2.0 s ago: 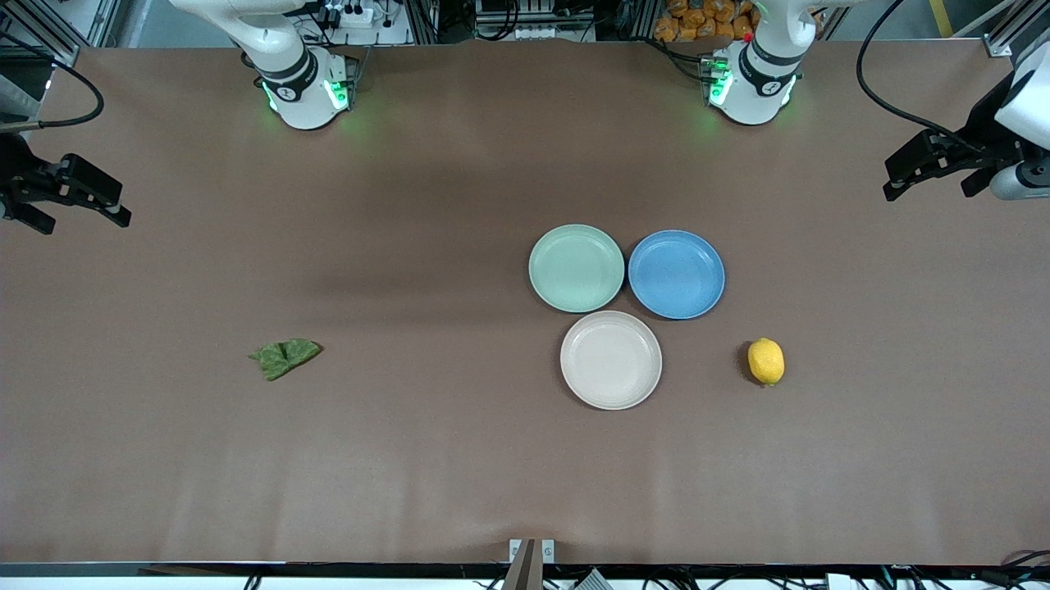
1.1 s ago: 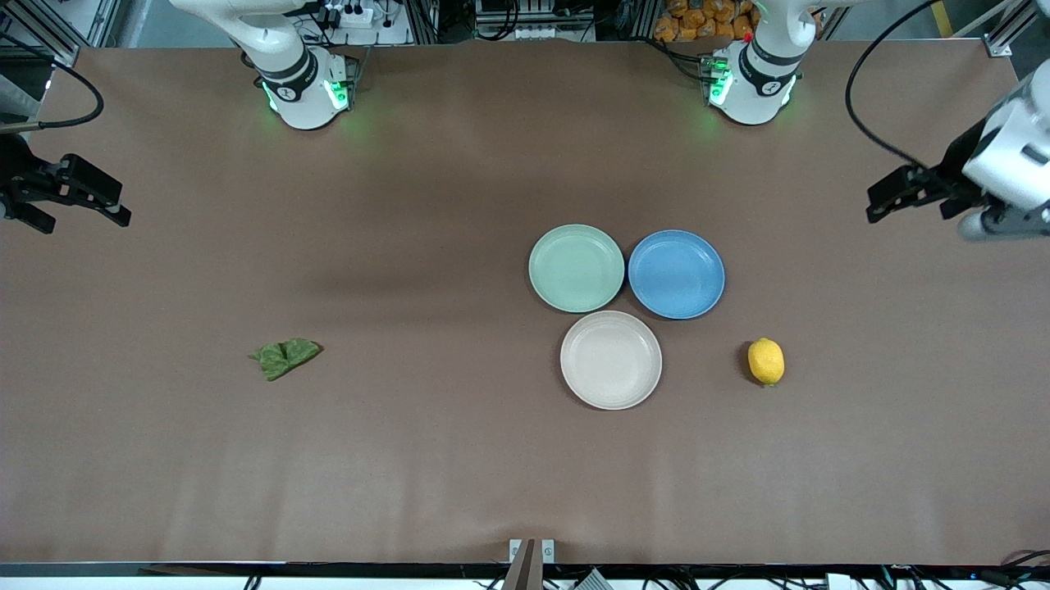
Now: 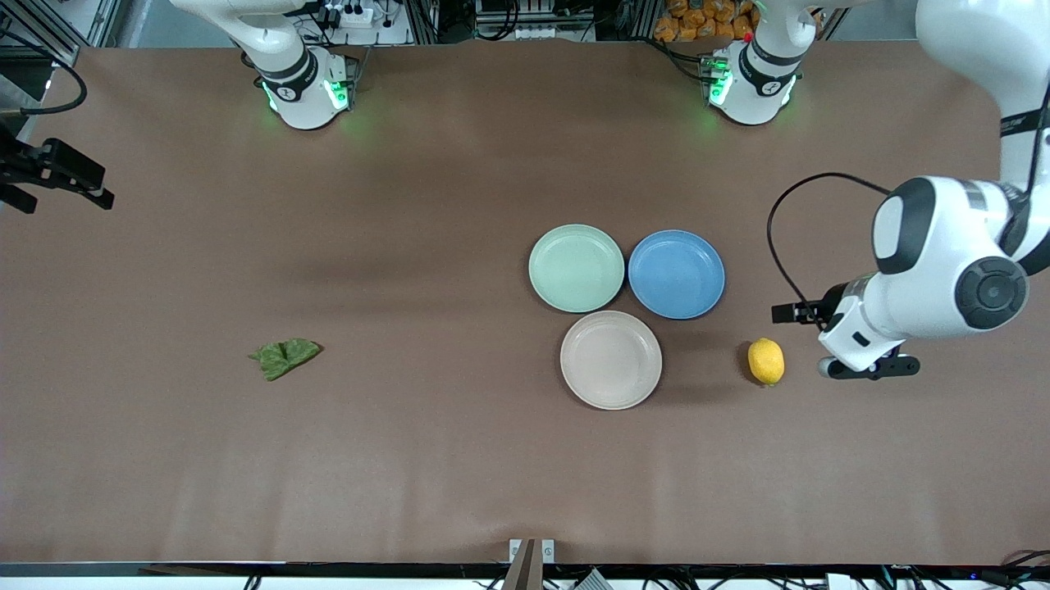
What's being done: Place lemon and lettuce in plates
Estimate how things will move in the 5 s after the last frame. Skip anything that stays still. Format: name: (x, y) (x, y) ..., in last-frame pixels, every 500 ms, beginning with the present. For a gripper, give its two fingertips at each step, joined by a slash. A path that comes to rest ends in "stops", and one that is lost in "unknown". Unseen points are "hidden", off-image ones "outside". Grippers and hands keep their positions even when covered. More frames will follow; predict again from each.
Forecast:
yellow lemon: (766, 361) (766, 361) (766, 361) (766, 361) (766, 361) (766, 363) (756, 374) (743, 385) (686, 386) (635, 369) (629, 367)
green lettuce leaf: (285, 357) (285, 357) (285, 357) (285, 357) (285, 357) (286, 357) (289, 353) (298, 347) (403, 305) (512, 262) (533, 259)
robot's left gripper: (777, 317)/(829, 314) (755, 338)/(801, 335) (749, 351)/(794, 348) (740, 355)/(783, 352) (741, 357)/(783, 354) (748, 362)/(778, 360) (754, 377)/(784, 375) (724, 384)/(755, 379) (661, 387)/(691, 377) (615, 369)/(644, 359) (602, 368)/(642, 351)
robot's right gripper: (39, 207)/(110, 203) (77, 225)/(142, 222) (140, 264)/(196, 261) (204, 311)/(252, 308) (256, 341)/(297, 340) (271, 353)/(306, 353) (286, 357)/(290, 357) (307, 337)/(308, 338) (419, 295)/(421, 295) (524, 253)/(526, 254) (566, 230)/(571, 233)

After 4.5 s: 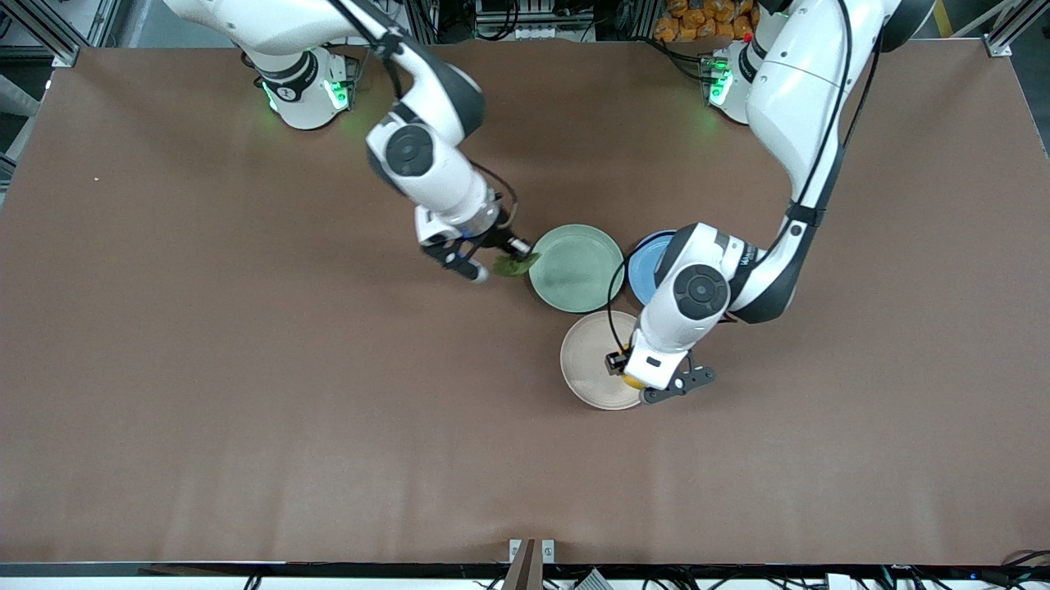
green lettuce leaf: (510, 262) (532, 259) (553, 257) (574, 254) stops
robot's left gripper: (617, 370)/(646, 360) (600, 367)/(640, 349) (668, 404)/(704, 379) (707, 404)/(739, 375) (747, 370)/(775, 339) (750, 342)/(779, 311) (763, 312)/(794, 283) (770, 295)/(801, 267) (785, 294)/(827, 275) (832, 258)/(887, 246) (845, 205)/(913, 198)
robot's right gripper: (518, 256)/(520, 257) (566, 231)/(570, 233) (546, 246)/(571, 265) (468, 247)/(504, 272) (322, 212)/(375, 231) (116, 221)/(180, 234) (23, 223)/(94, 230) (19, 214)/(92, 219) (21, 210)/(95, 208) (9, 200)/(85, 197) (12, 201)/(88, 198)

